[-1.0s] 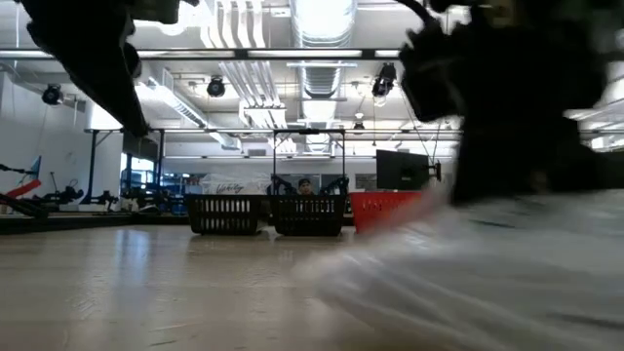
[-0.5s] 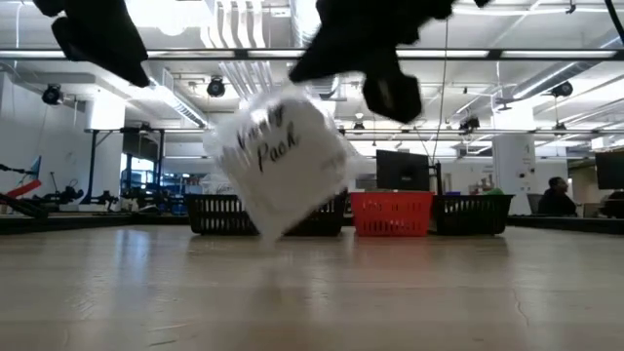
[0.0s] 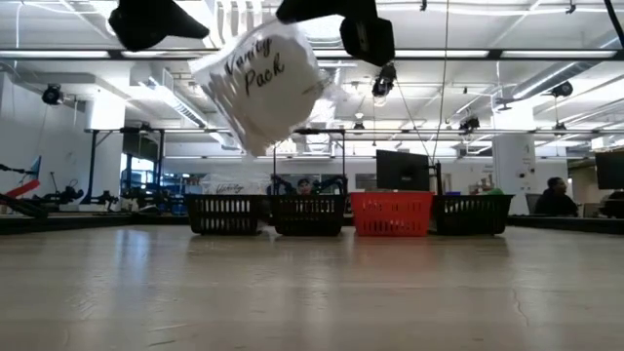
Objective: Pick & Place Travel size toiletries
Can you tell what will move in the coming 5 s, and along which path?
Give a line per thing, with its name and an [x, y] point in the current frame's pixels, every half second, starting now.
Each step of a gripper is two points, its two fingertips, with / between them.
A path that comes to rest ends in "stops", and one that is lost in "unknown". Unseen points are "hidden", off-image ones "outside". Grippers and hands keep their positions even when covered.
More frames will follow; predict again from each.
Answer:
clear Vanity Pack bag: [263, 85] [265, 83] [266, 84] [265, 88] [233, 113] [215, 142] [216, 178] [218, 194] stops
robot's left gripper: [204, 28]/outside [239, 46]/[237, 9] [243, 84]/[237, 53] [234, 83]/[234, 81] [188, 115]/[187, 115] [197, 129]/[197, 129] [203, 156]/[203, 156] [211, 174]/[211, 174] [217, 161]/[215, 164] [241, 95]/[243, 95] [246, 79]/[253, 75]
robot's right gripper: [285, 20]/[285, 20] [282, 13]/[282, 13] [283, 8]/[283, 8] [284, 10]/[284, 10] outside/[296, 28] outside/[306, 30] [309, 25]/[315, 45] [351, 44]/[355, 54] [395, 19]/[396, 26] [457, 48]/[459, 54] [477, 36]/[470, 52]

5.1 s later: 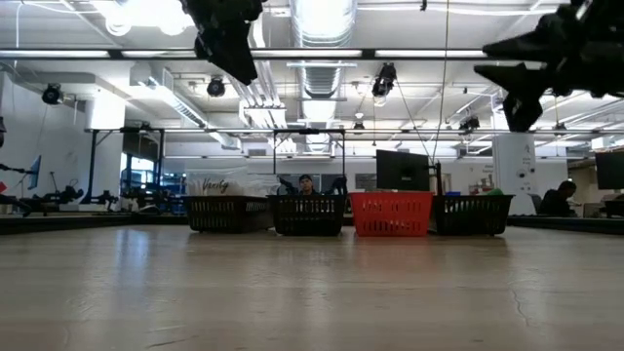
robot's left gripper: [247, 78]/[253, 74] [251, 75]/[259, 68] [257, 71]/[265, 62] [284, 41]/[292, 32] [297, 5]/outside outside outside [162, 9]/outside [161, 53]/[155, 39] [163, 95]/[156, 84] [163, 95]/[156, 85]
robot's right gripper: [480, 48]/[473, 64] [480, 95]/[476, 115] [484, 86]/[478, 112] [486, 61]/[479, 86] [483, 72]/[479, 91] [483, 74]/[479, 88] [482, 77]/[480, 86] [481, 79]/[480, 84] [482, 76]/[480, 86] [483, 73]/[479, 89] [483, 71]/[478, 92]

